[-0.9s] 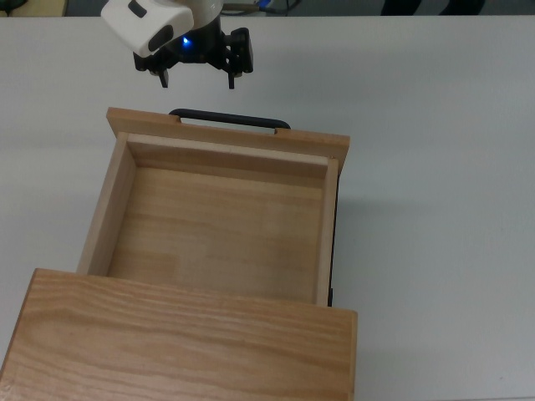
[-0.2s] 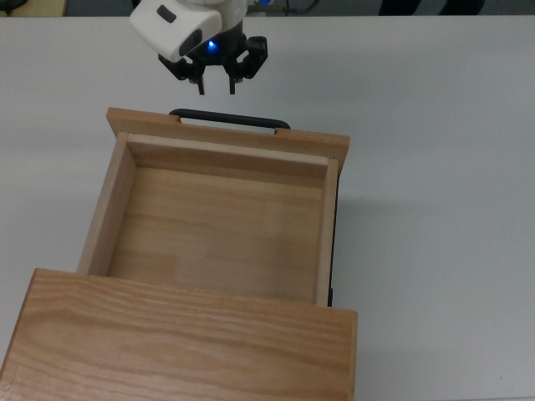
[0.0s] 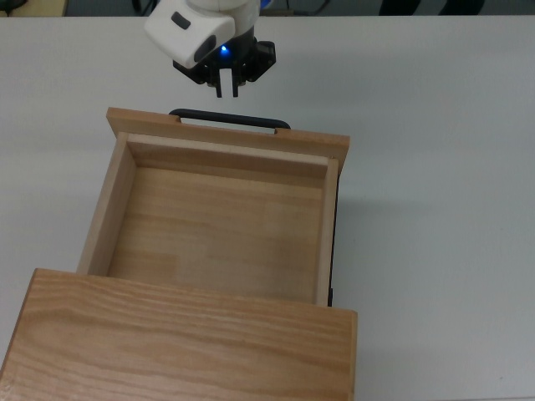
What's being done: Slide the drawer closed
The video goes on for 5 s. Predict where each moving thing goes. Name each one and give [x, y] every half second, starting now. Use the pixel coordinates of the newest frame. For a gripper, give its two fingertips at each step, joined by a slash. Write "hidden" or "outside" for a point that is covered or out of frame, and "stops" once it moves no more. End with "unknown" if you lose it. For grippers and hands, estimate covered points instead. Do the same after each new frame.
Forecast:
wooden drawer with black handle: [220, 213] [220, 213] [215, 238] [210, 260] [204, 293] [196, 342] [190, 376] stops
gripper: [223, 94]/[236, 93] [234, 127]/[234, 127] [231, 162]/[231, 162] [212, 175]/[213, 175] [195, 181]/[196, 181] [191, 249]/[192, 249] [189, 271]/[190, 271] [182, 268]/[182, 268] [185, 165]/[186, 165] [175, 80]/[201, 80] [159, 66]/[221, 67]

